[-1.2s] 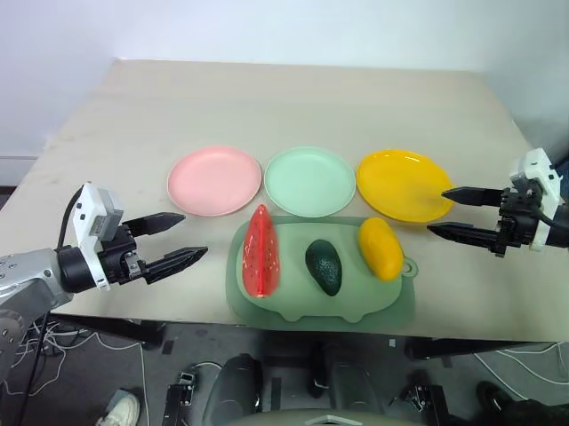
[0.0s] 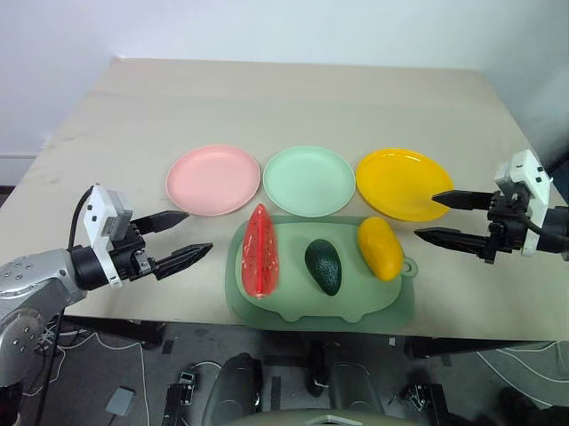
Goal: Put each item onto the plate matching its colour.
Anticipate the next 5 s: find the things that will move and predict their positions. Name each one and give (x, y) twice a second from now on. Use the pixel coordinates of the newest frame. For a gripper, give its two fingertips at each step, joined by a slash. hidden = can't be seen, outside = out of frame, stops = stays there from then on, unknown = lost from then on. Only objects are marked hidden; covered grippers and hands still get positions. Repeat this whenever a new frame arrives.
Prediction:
yellow mango: (380, 248) (380, 248) (380, 248) (381, 248) (401, 199) (408, 185) stops
dark green avocado: (325, 266) (325, 266) (325, 266) (325, 266) (325, 266) (325, 266) (325, 266) (325, 266) (325, 266) (328, 265) (337, 226)
left gripper: (189, 214)/(213, 244) (197, 207)/(220, 236) (201, 203)/(223, 230) (197, 200)/(222, 227) (193, 193)/(218, 220) (191, 190)/(216, 218) (189, 188)/(216, 215) (195, 185)/(221, 214) (198, 185)/(222, 214) (195, 185)/(220, 214) (192, 182)/(217, 211)
right gripper: (431, 198)/(413, 232) (417, 213)/(393, 238) (405, 230)/(375, 246) (394, 239)/(362, 252) (410, 192)/(376, 203) (420, 174)/(389, 186) (422, 165)/(394, 185) (379, 209)/(353, 228) (342, 244)/(318, 258) (339, 247)/(311, 261) (347, 215)/(318, 228)

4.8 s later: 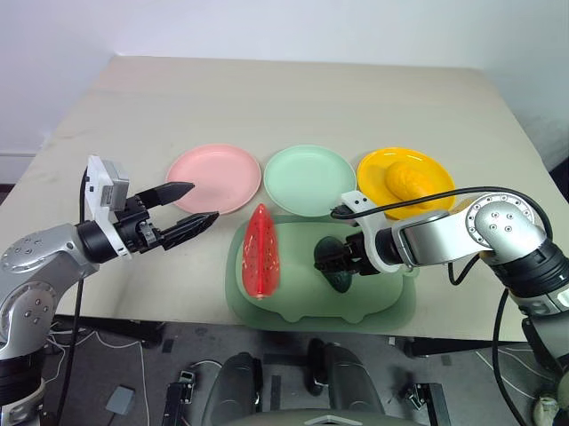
dark green avocado: (333, 264) (342, 170) (331, 180) (332, 179) (330, 177) (330, 178) (334, 178) stops
red watermelon slice: (260, 253) (260, 253) (260, 253) (260, 253) (260, 253) (260, 253) (260, 253) (260, 253) (247, 234) (222, 201) (210, 189)
left gripper: (195, 185)/(220, 213) (187, 179)/(212, 207) (187, 176)/(213, 207) (193, 175)/(222, 204) (203, 174)/(237, 194) (225, 189)/(260, 201) (248, 210)/(280, 218) (251, 221)/(281, 229) (229, 201)/(250, 201) (200, 171)/(219, 167) (176, 149)/(195, 137)
right gripper: (343, 250)/(314, 265) (353, 162)/(324, 173) (342, 160)/(312, 174) (348, 137)/(312, 155) (349, 124)/(319, 146) (344, 118)/(315, 140) (344, 115)/(313, 136) (347, 114)/(315, 133) (349, 116)/(317, 135) (352, 117)/(320, 136) (357, 122)/(327, 144)

